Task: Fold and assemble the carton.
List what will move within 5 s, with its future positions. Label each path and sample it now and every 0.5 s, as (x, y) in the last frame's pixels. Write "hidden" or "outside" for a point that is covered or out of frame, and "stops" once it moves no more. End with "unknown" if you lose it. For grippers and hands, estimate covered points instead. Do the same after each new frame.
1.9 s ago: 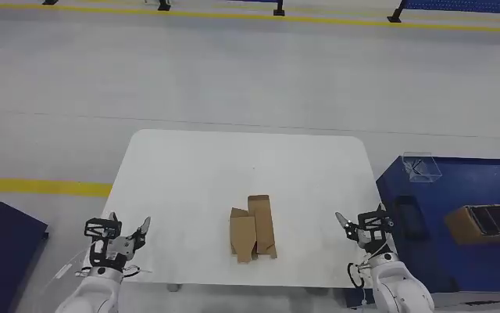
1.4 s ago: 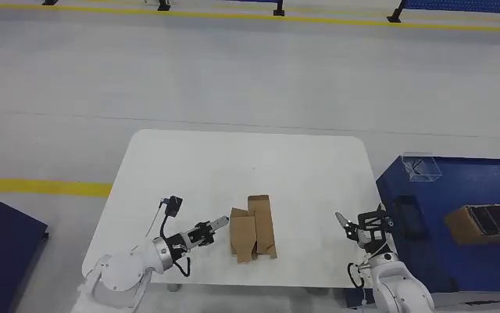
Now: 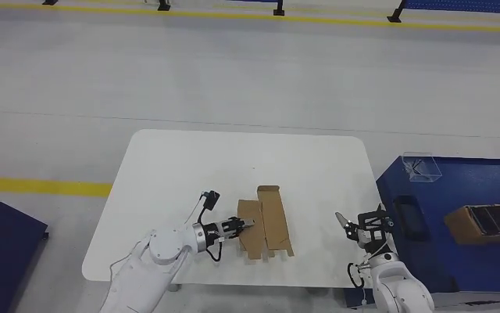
brown cardboard carton: (264, 224) (266, 223) (271, 225) (277, 229) (281, 211) (280, 196) (271, 210) (266, 179) (256, 172) (265, 174) (298, 155)
robot's left gripper: (249, 223) (250, 222) (255, 225) (259, 229) (215, 214) (206, 214) stops
robot's right gripper: (358, 213) (343, 214) (306, 228) (289, 229) (290, 229) (305, 198) (294, 209) (265, 195) (282, 184) (288, 182) (307, 171)

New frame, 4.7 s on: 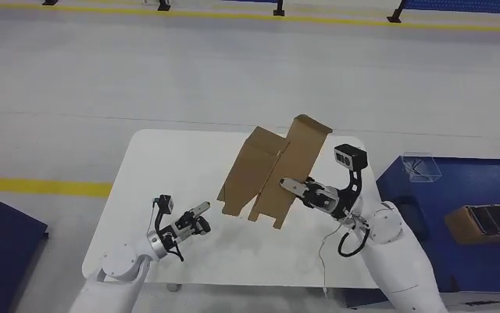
brown cardboard carton: (271, 170) (316, 146) (271, 219) (287, 208) (281, 192) (254, 202) (322, 161) (265, 195) (302, 201) (279, 204) (255, 218)
robot's left gripper: (206, 214) (206, 214) (206, 214) (206, 214) (206, 214) (206, 214) (206, 214) (206, 214) (206, 214) (189, 198) (210, 221)
robot's right gripper: (288, 183) (317, 165) (284, 217) (294, 213) (254, 201) (283, 206) (320, 187) (289, 213) (337, 191) (294, 205) (273, 222)

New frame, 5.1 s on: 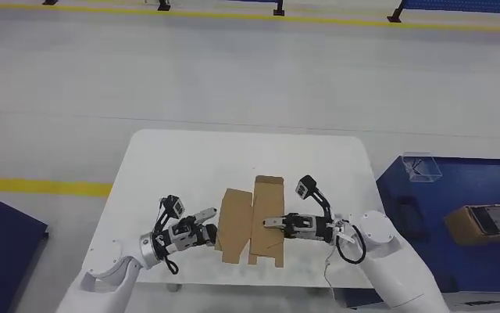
brown cardboard carton: (251, 221) (248, 221) (243, 222) (247, 231) (249, 236) (249, 238) (255, 229) (256, 228) (263, 238) (265, 233) (263, 225)
robot's left gripper: (213, 223) (221, 226) (213, 229) (217, 236) (220, 241) (221, 240) (211, 227) (225, 229) (256, 264) (259, 253) (238, 237)
robot's right gripper: (270, 224) (265, 223) (290, 197) (281, 197) (275, 207) (271, 208) (275, 201) (275, 204) (267, 210) (268, 208) (278, 193)

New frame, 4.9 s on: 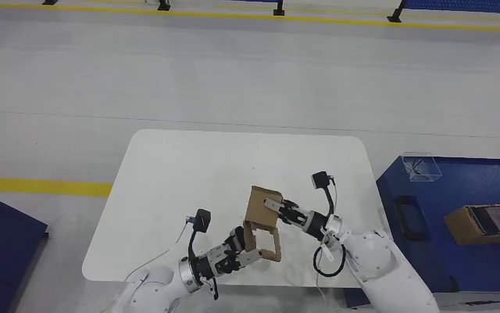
brown cardboard carton: (262, 228) (267, 210) (263, 206) (262, 212) (255, 224) (250, 229) (244, 220) (250, 228) (257, 230) (269, 241) (274, 246)
robot's left gripper: (251, 245) (220, 230) (201, 226) (216, 226) (224, 227) (230, 229) (223, 225) (225, 222) (235, 225) (250, 242) (253, 248)
robot's right gripper: (270, 204) (290, 185) (288, 180) (281, 185) (274, 195) (270, 201) (304, 185) (313, 185) (325, 189) (304, 222) (283, 230)

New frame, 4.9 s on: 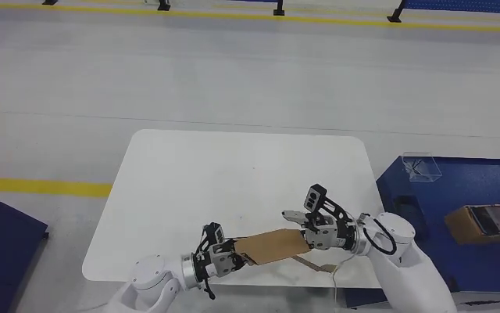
brown cardboard carton: (274, 247) (272, 242) (266, 229) (270, 218) (276, 229) (274, 233) (274, 222) (274, 210) (270, 214) (263, 223) (260, 228)
robot's left gripper: (254, 248) (252, 248) (244, 235) (212, 211) (194, 206) (234, 233) (237, 238) (229, 225) (210, 219) (209, 233) (225, 238)
robot's right gripper: (285, 228) (279, 230) (276, 218) (283, 210) (293, 217) (285, 211) (284, 209) (291, 201) (296, 205) (278, 223) (278, 228)

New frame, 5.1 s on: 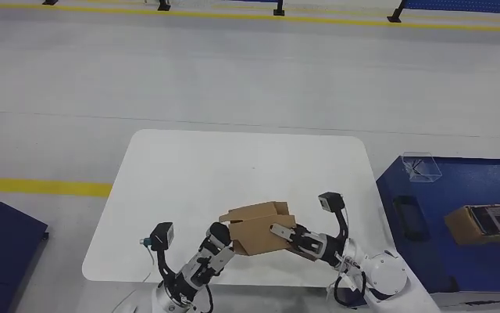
brown cardboard carton: (260, 229) (256, 233) (262, 222) (267, 213) (265, 225) (262, 231) (258, 235) (268, 225) (276, 222) (280, 223) (282, 226)
robot's left gripper: (226, 240) (227, 248) (219, 240) (220, 259) (244, 253) (253, 256) (251, 257) (221, 244) (236, 241) (235, 234) (244, 232)
robot's right gripper: (277, 229) (272, 233) (274, 221) (282, 205) (276, 216) (272, 222) (266, 221) (277, 204) (281, 197) (283, 201) (286, 210)

